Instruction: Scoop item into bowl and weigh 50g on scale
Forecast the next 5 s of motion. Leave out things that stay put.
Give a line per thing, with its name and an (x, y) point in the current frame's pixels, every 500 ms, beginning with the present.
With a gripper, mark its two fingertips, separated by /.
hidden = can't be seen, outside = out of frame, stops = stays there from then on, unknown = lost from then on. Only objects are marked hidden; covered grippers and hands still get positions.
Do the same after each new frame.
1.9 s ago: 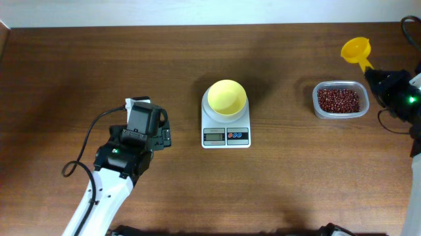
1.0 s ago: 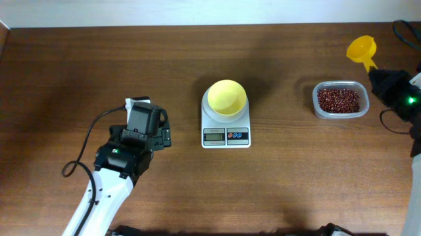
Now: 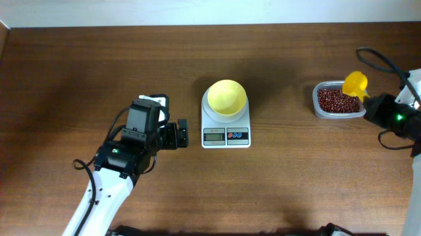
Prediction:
yellow scoop: (357, 87) (337, 99) (335, 98) (319, 88) (346, 81) (346, 93) (340, 103) (344, 102) (352, 93) (310, 77) (251, 83)
robot's left gripper: (153, 127)/(186, 126) (146, 126)/(180, 124) (125, 117)/(158, 117) (115, 117)/(150, 117) stops
robot's right gripper: (367, 102)/(367, 102) (351, 113)/(351, 113) (350, 112)/(350, 112) (339, 105)/(339, 105) (354, 96)/(355, 96) (363, 110)/(363, 110) (343, 112)/(343, 112) (358, 112)/(358, 113) (369, 109)/(369, 109) (333, 94)/(333, 94) (277, 86)/(277, 86)

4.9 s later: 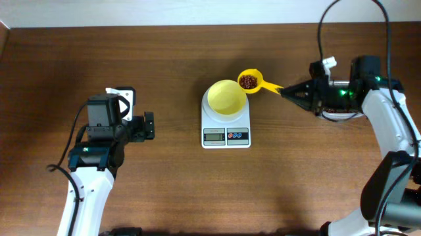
yellow scoop: (255, 83) (234, 86) (241, 84) (237, 87) (232, 94) (237, 90) (242, 86) (239, 88) (234, 91) (229, 94) (226, 97)
robot's right gripper: (283, 93)/(283, 93) (255, 92)/(255, 92) (260, 91)/(260, 91) (256, 94)/(256, 94) (249, 98)/(249, 98) (255, 97)/(255, 97) (257, 92)/(257, 92) (252, 88)/(252, 88) (241, 95)/(241, 95) (244, 98)/(244, 98) (245, 100)/(245, 100)

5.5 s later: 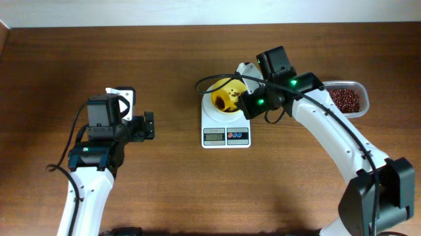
yellow scoop: (224, 100) (228, 95) (232, 90) (236, 85) (233, 84) (230, 82) (253, 65) (309, 40) (338, 71) (357, 98) (340, 99)
robot's right gripper: (238, 106)/(238, 106) (240, 102)/(240, 101) (244, 98)/(244, 98) (249, 92)/(249, 92) (247, 95)/(247, 95) (244, 91)/(244, 91) (262, 64)/(262, 64) (337, 47)/(337, 47) (349, 87)/(349, 87) (365, 104)/(366, 104) (347, 102)/(347, 102)

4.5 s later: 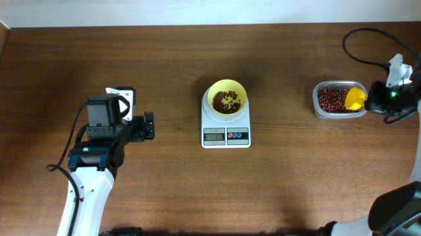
yellow scoop: (357, 98) (340, 99) (329, 96) (304, 90) (279, 84) (255, 78) (245, 82) (236, 87) (235, 90) stops
robot's right gripper: (365, 104)/(366, 104) (347, 102)/(347, 102) (336, 99)/(336, 99) (358, 105)/(359, 105) (378, 103)/(378, 103) (282, 87)/(282, 87) (259, 89)/(259, 89) (257, 93)/(257, 93) (253, 94)/(253, 94) (256, 94)/(256, 94) (252, 97)/(252, 97)

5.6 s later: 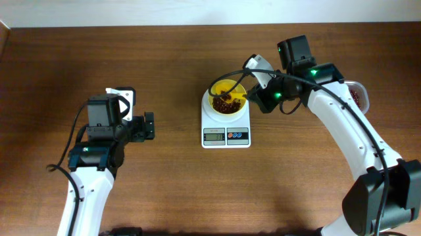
yellow scoop: (229, 92) (229, 92) (230, 89) (229, 74) (343, 68) (347, 91) (340, 99) (346, 98) (350, 90) (282, 69) (237, 82)
robot's right gripper: (248, 97)/(248, 97) (253, 96)/(253, 96) (251, 93)/(251, 92) (249, 81)/(249, 81) (358, 81)/(358, 82) (356, 103)/(357, 103) (341, 102)/(342, 102) (360, 103)/(360, 103) (369, 102)/(369, 102) (309, 81)/(309, 81) (259, 88)/(259, 88)

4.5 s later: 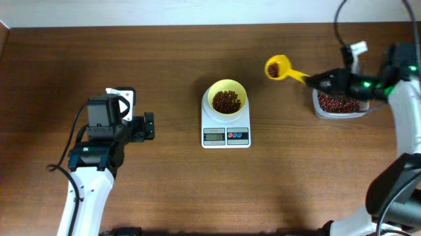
yellow scoop: (282, 69) (237, 82) (234, 88) (236, 87) (234, 89) (232, 90) (231, 91) (231, 90) (230, 89) (232, 88) (234, 85)
robot's right gripper: (309, 81)/(309, 81) (259, 88)/(259, 88) (253, 93)/(254, 92) (253, 92)/(253, 92) (252, 95)/(252, 95) (250, 95)/(250, 95) (254, 92)/(254, 92) (248, 94)/(248, 94) (250, 93)/(251, 93) (254, 92)/(254, 92) (256, 88)/(256, 88)

